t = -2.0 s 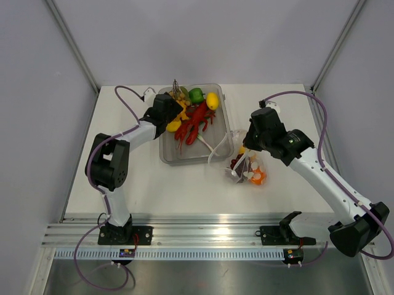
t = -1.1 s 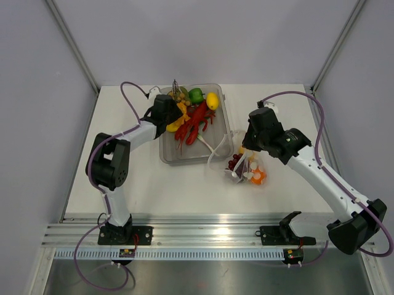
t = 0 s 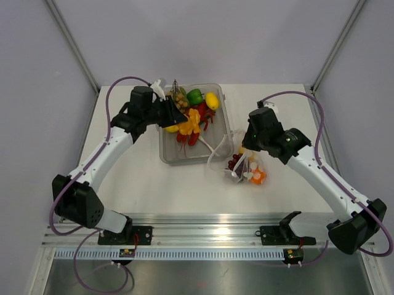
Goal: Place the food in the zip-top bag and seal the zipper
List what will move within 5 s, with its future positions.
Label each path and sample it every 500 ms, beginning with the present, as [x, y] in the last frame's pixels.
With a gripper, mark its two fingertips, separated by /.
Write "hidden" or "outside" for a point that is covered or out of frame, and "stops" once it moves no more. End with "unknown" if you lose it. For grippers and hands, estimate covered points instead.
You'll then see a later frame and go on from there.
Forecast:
clear zip-top bag: [239, 159] [240, 159] [242, 160] [241, 160] [239, 159] [239, 162] [241, 162] [241, 162] [241, 161] [242, 159] [248, 155]
knobbly orange-yellow toy food: [189, 122] [205, 143] [224, 153] [231, 146] [229, 145] [238, 158] [239, 163] [238, 163] [238, 163] [241, 159] [252, 153]
dark purple toy grapes: [238, 167] [238, 167] [237, 169] [236, 170] [236, 168] [236, 173] [237, 175] [236, 175] [236, 175] [237, 171] [243, 165]
round orange toy fruit: [257, 176] [257, 176] [257, 176] [258, 177] [255, 179] [254, 183] [254, 184] [255, 183] [254, 183] [252, 182] [254, 180]
robot's left gripper: [183, 120]/[187, 119] [193, 140]/[196, 140] [218, 147]/[221, 147] [225, 139]/[229, 139] [223, 136]/[227, 136] [236, 152]/[243, 152] [221, 154]/[228, 159] [200, 162]/[213, 165] [207, 158]/[214, 159] [226, 153]/[226, 153] [239, 155]/[239, 155]
robot's right gripper: [244, 142]/[244, 142] [243, 141]/[243, 141] [243, 141]/[243, 141] [244, 143]/[244, 143] [244, 143]/[244, 143] [242, 144]/[242, 144] [242, 144]/[242, 144] [242, 144]/[242, 144] [241, 144]/[241, 144] [252, 142]/[252, 142] [259, 144]/[259, 144]

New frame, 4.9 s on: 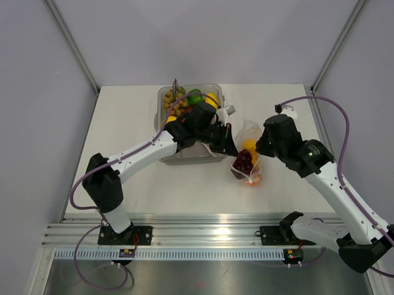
clear zip-top bag: [247, 154] [247, 162] stops
knobbly orange-yellow toy food: [251, 151] [256, 162] stops
yellow toy pear: [172, 123] hidden [171, 124] [171, 124] [171, 125] [171, 123] [177, 119] [200, 129] [224, 148] [242, 163] [243, 164]
dark purple toy grapes: [243, 163] [244, 172] stops
round orange toy fruit: [253, 178] [261, 186] stops
robot's left gripper: [239, 155]/[239, 155] [222, 132]/[236, 135] [176, 113]/[191, 113] [165, 123]/[181, 124] [163, 123]/[180, 125] [165, 125]/[178, 126] [164, 115]/[179, 116] [193, 130]/[207, 136] [227, 157]/[238, 164] [236, 155]/[249, 161] [227, 151]/[239, 160]

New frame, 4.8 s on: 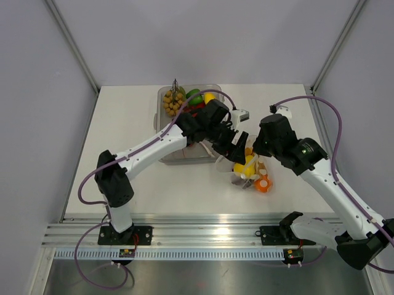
clear zip-top bag: [246, 163] [248, 161] [254, 158] [250, 157] [252, 158] [253, 159] [253, 159] [253, 159] [254, 160] [252, 161] [251, 164]
knobbly orange-yellow toy food: [255, 162] [256, 159] [263, 156] [260, 154] [261, 156] [262, 157] [262, 157] [262, 157] [262, 157] [261, 159] [260, 163]
yellow toy pear: [244, 167] [240, 160] [246, 154] [243, 155] [244, 157] [245, 158] [244, 158] [244, 159] [244, 159] [243, 160] [241, 162]
yellow toy mango: [211, 101] [212, 101] [212, 102] [212, 103] [212, 103] [212, 103] [210, 101] [208, 101] [225, 140] [243, 153] [250, 156]
dark purple toy grapes: [243, 176] [243, 173] [249, 169] [246, 169] [248, 171] [249, 171] [249, 172] [249, 172] [249, 172] [248, 173] [246, 176]
round orange toy fruit: [263, 184] [263, 182] [269, 179] [265, 178] [268, 179] [270, 179] [270, 179] [270, 179] [270, 179] [268, 181] [265, 187]
robot's left gripper: [232, 154]/[245, 163] [198, 104]/[213, 106] [197, 113]/[212, 109] [204, 106]/[216, 100] [204, 106]/[215, 100] [206, 107]/[215, 101] [204, 110]/[212, 106] [199, 104]/[208, 101] [218, 148]/[227, 150] [236, 155]/[243, 158] [244, 157]/[251, 159]
robot's right gripper: [255, 145]/[255, 145] [257, 140]/[257, 140] [265, 137]/[265, 137] [265, 137]/[265, 137] [264, 139]/[264, 139] [263, 140]/[263, 140] [262, 140]/[262, 140] [260, 140]/[260, 140] [261, 140]/[261, 140] [260, 142]/[260, 142] [260, 145]/[260, 145]

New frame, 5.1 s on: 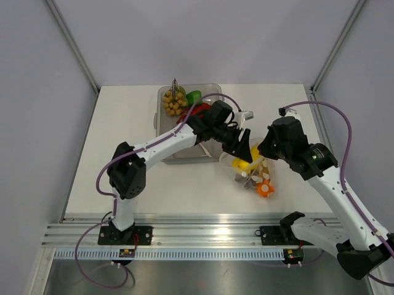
clear zip-top bag: [251, 165] [253, 167] [254, 168] [255, 167] [258, 162] [260, 156] [263, 150] [261, 149] [260, 148] [256, 145] [253, 147]
knobbly orange-yellow toy food: [259, 165] [258, 163] [258, 162] [258, 162] hidden hidden [266, 151] [265, 150] hidden [262, 143] hidden
yellow toy pear: [240, 163] [237, 167] [237, 168] [241, 168] [255, 165] [258, 157] [260, 149] [259, 147] [258, 146] [252, 144] [249, 144]
yellow toy mango: [251, 157] [256, 167] [257, 172] [259, 172] [268, 171] [268, 165] [268, 159] [267, 157] hidden hidden [259, 156]
dark purple toy grapes: [246, 177] [247, 177] [248, 176] [249, 176] [250, 176] [250, 169] [251, 161] [250, 159] [249, 158] [249, 157] [246, 160]
round orange toy fruit: [265, 189] [266, 189] [267, 189] [267, 188] [261, 187] [259, 181] [257, 175] [257, 174] [257, 174] [261, 171] [257, 174]
robot's left gripper: [245, 159]/[252, 161] [238, 157]/[246, 163] [216, 160]/[231, 166] [231, 167]/[231, 167] [250, 155]/[250, 154] [252, 146]/[252, 146] [253, 135]/[253, 135] [254, 134]/[254, 134] [253, 134]/[253, 134] [236, 140]/[246, 138] [226, 121]/[232, 132]
robot's right gripper: [260, 147]/[260, 147] [259, 150]/[259, 150] [259, 150]/[259, 150] [259, 151]/[259, 151] [252, 147]/[269, 150] [269, 155]/[287, 158] [267, 158]/[282, 160] [260, 163]/[274, 164] [265, 158]/[265, 158] [260, 144]/[260, 144] [261, 147]/[261, 147]

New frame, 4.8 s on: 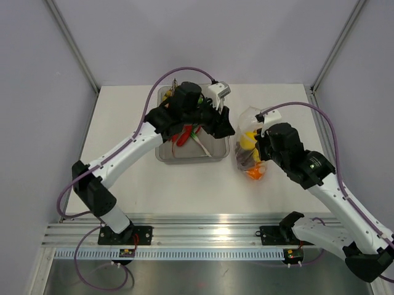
clear zip-top bag: [252, 144] [254, 152] [256, 158] [262, 162] [257, 150] [251, 144] stops
yellow toy pear: [248, 141] [250, 152] [255, 157] [258, 161] [257, 149] [251, 144] [249, 145] [249, 146] [249, 146] [249, 147] [246, 146]
yellow toy mango: [258, 153] [262, 162] [265, 167] [268, 170] [267, 154] [262, 146] [259, 148] [259, 149] [259, 149] [259, 150] [260, 146]
dark purple toy grapes: [245, 156] [250, 169] [251, 176] [251, 177] [249, 164] [247, 161] [245, 161] [245, 162] [245, 162] [245, 163] [248, 161]
round orange toy fruit: [255, 171] [262, 181] [265, 185] [262, 189] [263, 175] [261, 166] [259, 167] [259, 168] [259, 168] [258, 168] [264, 164]
robot's left gripper: [227, 124]/[235, 132] [237, 130]/[238, 147] [255, 150]/[251, 166] [251, 162]/[251, 162] [254, 145]/[254, 145] [254, 143]/[254, 143] [249, 142]/[249, 142] [249, 142]/[249, 142] [249, 144]/[249, 144] [248, 146]/[248, 146] [245, 141]/[248, 146]
robot's right gripper: [259, 144]/[259, 144] [263, 151]/[263, 151] [265, 155]/[265, 155] [264, 158]/[281, 154] [270, 157]/[284, 156] [263, 152]/[281, 150] [261, 143]/[278, 142] [255, 140]/[267, 138] [257, 139]/[265, 138] [258, 138]/[260, 137] [264, 138]/[265, 137]

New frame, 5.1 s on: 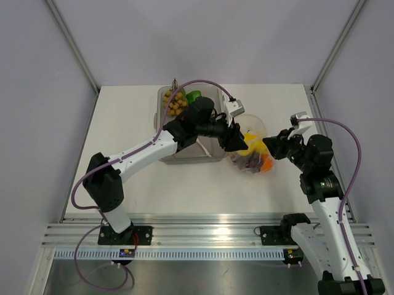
clear zip-top bag: [250, 146] [255, 155] [248, 167] [246, 175] [245, 176] [242, 174] [238, 172] [236, 172] [237, 174] [240, 172] [241, 174]
yellow toy pear: [246, 146] [247, 153] [240, 168] [241, 178] [239, 177] [230, 177] [225, 174] [222, 174] [222, 178] [227, 176] [226, 172]
yellow toy mango: [260, 146] [264, 157] [260, 167] [259, 173] [258, 172] [255, 170] [251, 167] [248, 167] [248, 169] [253, 167] [255, 171]
dark purple toy grapes: [248, 160] [250, 172] [247, 184] [252, 192] [250, 191] [250, 187] [247, 183] [245, 183] [245, 187] [250, 184] [246, 189]
round orange toy fruit: [265, 163] [269, 179] [268, 187] [274, 190] [272, 189] [272, 184] [268, 180] [265, 180] [266, 184] [272, 180] [269, 191]
robot's left gripper: [244, 139]/[248, 147] [244, 127]/[246, 141] [257, 141]/[251, 163] [261, 152]/[253, 173] [262, 160]/[258, 173] [260, 166]/[260, 166] [252, 163]/[252, 163] [251, 162]/[251, 162] [251, 163]/[251, 164] [257, 153]/[253, 164] [261, 154]/[259, 160]
robot's right gripper: [265, 139]/[266, 138] [263, 144]/[265, 143] [262, 157]/[263, 156] [261, 163]/[262, 161] [261, 163]/[262, 162] [262, 162]/[264, 160] [261, 166]/[269, 157] [254, 163]/[263, 153] [256, 156]/[256, 156] stops

